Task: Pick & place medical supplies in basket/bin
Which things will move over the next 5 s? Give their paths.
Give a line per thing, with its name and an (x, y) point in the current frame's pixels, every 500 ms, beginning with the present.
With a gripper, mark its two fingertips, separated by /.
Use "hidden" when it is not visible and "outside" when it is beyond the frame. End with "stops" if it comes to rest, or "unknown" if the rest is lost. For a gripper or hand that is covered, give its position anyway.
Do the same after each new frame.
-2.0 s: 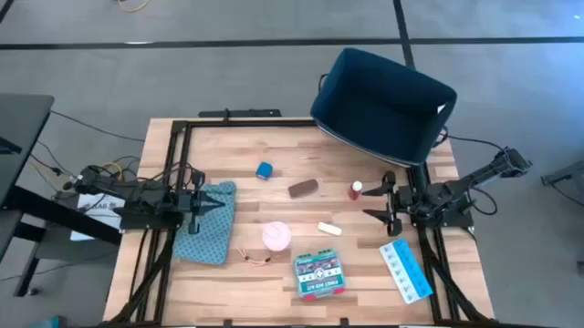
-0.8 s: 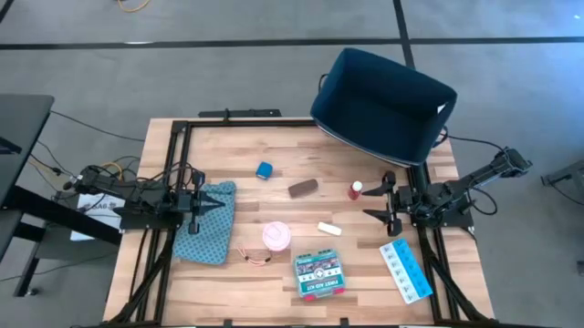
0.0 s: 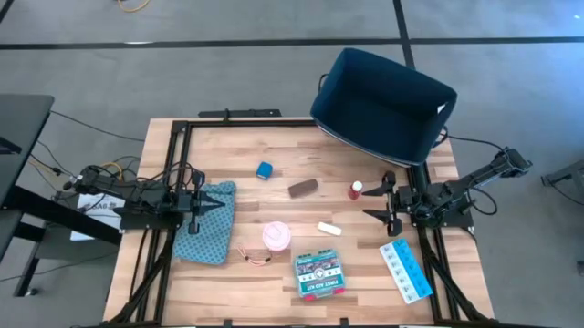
robot's left gripper: (225, 205)/(225, 205) (225, 205)/(225, 205) (225, 208)/(225, 208) (225, 204)/(225, 204) (225, 190)/(225, 190) (227, 192)/(227, 192) (235, 194)/(235, 194) (236, 194)/(236, 194) (236, 193)/(236, 193) (234, 183)/(234, 183) (234, 183)/(234, 183)
robot's right gripper: (362, 210)/(361, 194) (362, 210)/(361, 194) (362, 210)/(361, 194) (362, 210)/(361, 194) (364, 207)/(363, 191) (362, 196)/(363, 181) (355, 200)/(356, 186) (354, 213)/(355, 197) (356, 220)/(364, 208) (357, 209)/(367, 199) (354, 218)/(363, 208)

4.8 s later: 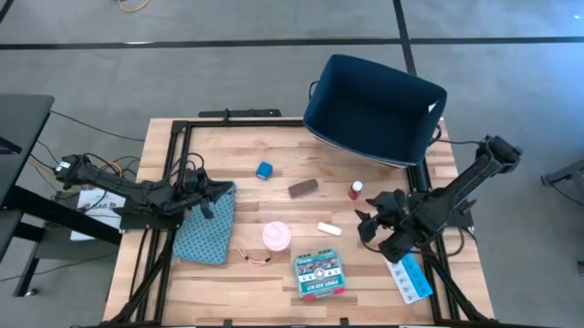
navy fabric basket: (374, 111) (371, 111) (366, 113) stops
small red bottle with white cap: (355, 190) (355, 190) (355, 190) (355, 190) (355, 190) (355, 190) (355, 190) (355, 190) (355, 190) (347, 191) (335, 191)
robot's right gripper: (355, 211)/(365, 202) (353, 222)/(364, 214) (361, 206)/(374, 201) (388, 232)/(401, 226) (370, 226)/(382, 219) (362, 206)/(375, 200) (354, 198)/(366, 189) (355, 195)/(366, 187) (352, 186)/(364, 180) (349, 186)/(357, 181) (330, 194)/(333, 189)

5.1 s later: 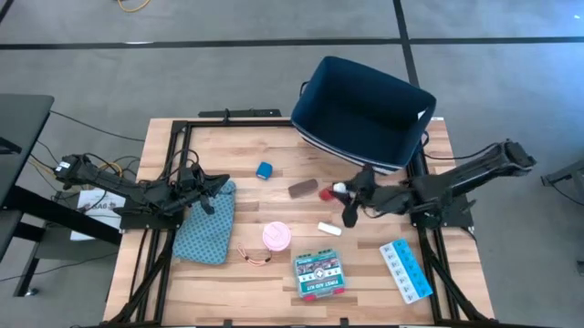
small red bottle with white cap: (332, 191) (380, 129) hidden hidden hidden hidden hidden hidden hidden hidden hidden
white gauze roll: (329, 229) (329, 229) (329, 229) (329, 229) (329, 229) (329, 229) (329, 229) (329, 229) (329, 229) (329, 229) (350, 190)
robot's right gripper: (329, 188)/(332, 182) (379, 120)/(385, 115) (369, 111)/(376, 107) (363, 114)/(373, 105) (350, 107)/(359, 95) (382, 154)/(390, 141) (368, 210)/(370, 196) (344, 233)/(345, 218) (332, 236)/(335, 221) (327, 232)/(331, 219) (321, 223)/(321, 222)

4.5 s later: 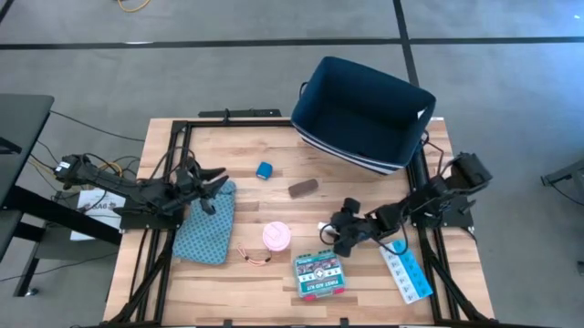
white gauze roll: (329, 229) (350, 190) (371, 152) (391, 113) (361, 137) (353, 148) stops
robot's left gripper: (226, 169)/(229, 175) (226, 169)/(228, 174) (224, 166)/(226, 170) (216, 158)/(218, 162) (216, 158)/(218, 162) (220, 162)/(222, 167) (230, 148)/(234, 153) (251, 147)/(259, 153) (265, 165)/(272, 170) (258, 168)/(265, 174) (250, 173)/(257, 180)
robot's right gripper: (327, 232)/(331, 219) (321, 223)/(321, 222) (373, 141)/(375, 139) (385, 114)/(392, 110) (372, 113)/(381, 107) (363, 106)/(369, 97) (372, 146)/(377, 133) (369, 146)/(374, 133) (369, 150)/(374, 137) (371, 151)/(376, 139) (375, 154)/(380, 143)

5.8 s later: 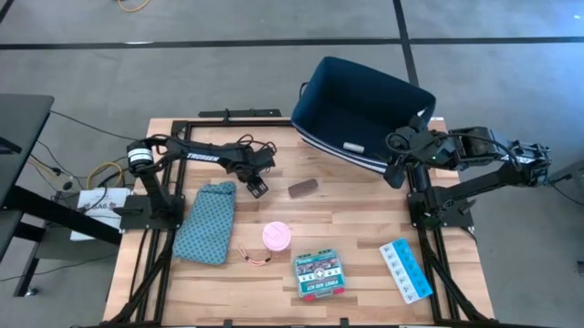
blue bandage roll: hidden hidden hidden (339, 116) (338, 140) (334, 142) (334, 142) (334, 142) hidden hidden hidden
robot's left gripper: (249, 175)/(255, 182) (291, 142)/(292, 144) (335, 103)/(338, 107) (333, 98)/(338, 108) (313, 85)/(319, 97) (262, 83)/(268, 98) (250, 82)/(257, 96) (250, 89)/(258, 103) (249, 91)/(257, 104) (250, 93)/(257, 106) (253, 117)/(259, 132)
robot's right gripper: (375, 154)/(380, 143) (376, 154)/(381, 143) (376, 154)/(381, 143) (377, 157)/(382, 145) (352, 167)/(355, 155) (312, 189)/(313, 174) (303, 195)/(302, 182) (299, 196)/(298, 184) (297, 189)/(296, 186) (326, 130)/(328, 124) (360, 112)/(363, 107)

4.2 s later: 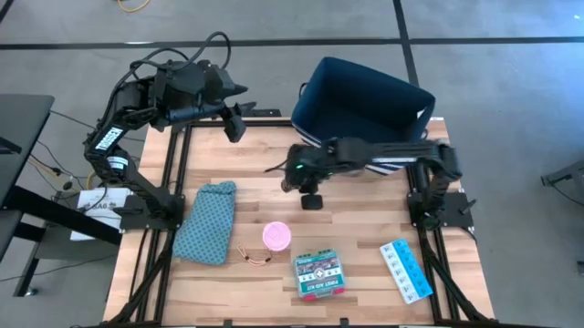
pink-lidded container with lanyard: (276, 237) (276, 237) (276, 237) (276, 237) (276, 237) (276, 237) (276, 237) (276, 237) (290, 230) (331, 172) (364, 126)
robot's left gripper: (248, 90)/(256, 103) (253, 100)/(260, 115) (248, 124)/(254, 139) (240, 147)/(246, 163) (242, 197)/(249, 210) (256, 250)/(260, 262) (263, 252)/(266, 264) (268, 263)/(268, 264) (287, 198)/(287, 198) (322, 91)/(322, 91) (347, 102)/(347, 102)
robot's right gripper: (295, 186)/(294, 181) (357, 110)/(360, 104) (358, 119)/(362, 114) (353, 118)/(360, 107) (361, 104)/(367, 91) (358, 120)/(363, 106) (345, 123)/(350, 110) (344, 122)/(350, 109) (347, 132)/(352, 119) (377, 143)/(384, 131) (390, 145)/(397, 134)

